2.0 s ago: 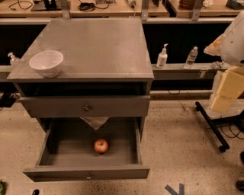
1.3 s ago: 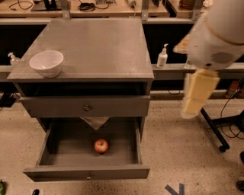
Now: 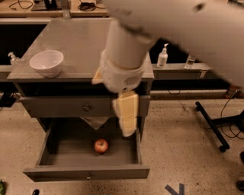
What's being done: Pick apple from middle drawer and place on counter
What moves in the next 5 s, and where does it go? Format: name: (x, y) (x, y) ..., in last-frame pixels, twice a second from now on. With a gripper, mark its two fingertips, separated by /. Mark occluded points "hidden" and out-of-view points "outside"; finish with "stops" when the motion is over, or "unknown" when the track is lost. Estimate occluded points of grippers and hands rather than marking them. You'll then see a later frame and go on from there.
robot gripper with yellow fingers: (93, 82)/(128, 135) (82, 102)/(119, 144) (79, 109)/(117, 146) (75, 118)/(117, 149) (77, 129)/(124, 157) (73, 130)/(119, 155) (64, 140)/(109, 157) (62, 137)/(106, 154) (65, 141)/(105, 155) (70, 145)/(105, 156) (74, 147)/(106, 157)

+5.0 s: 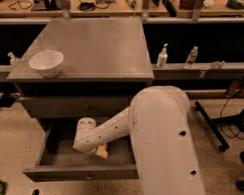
red apple: (101, 146) (101, 146) (101, 146) (101, 146) (101, 146) (100, 146) (98, 145) (98, 145) (100, 145) (100, 143) (99, 136)
robot gripper with yellow fingers: (74, 147)/(106, 157) (75, 146)/(108, 156) (80, 143)/(113, 151) (85, 140)/(116, 148) (83, 141)/(114, 148) (87, 142)/(111, 148) (90, 143)/(107, 147) (89, 144)/(107, 148) (90, 144)/(108, 148) (90, 142)/(109, 145) (88, 135)/(110, 138)

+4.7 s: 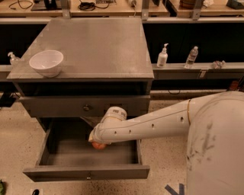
red apple: (99, 142) (99, 134) (103, 126) (107, 122) (107, 114) (108, 97) (111, 78) (116, 65) (122, 61) (125, 66) (126, 67)
robot gripper with yellow fingers: (89, 141)/(109, 144) (88, 132)/(110, 135) (90, 125)/(116, 127) (92, 122)/(121, 122) (93, 114)/(121, 114) (94, 98)/(122, 99) (97, 77)/(124, 81) (103, 62)/(127, 70) (111, 56)/(132, 69) (115, 60)/(135, 73) (116, 62)/(136, 75)

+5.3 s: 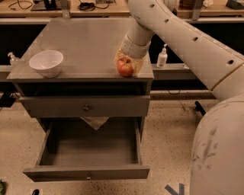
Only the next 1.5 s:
robot gripper with yellow fingers: (115, 61)/(135, 75) (110, 58)/(138, 77) (108, 56)/(146, 80) (110, 55)/(148, 80)

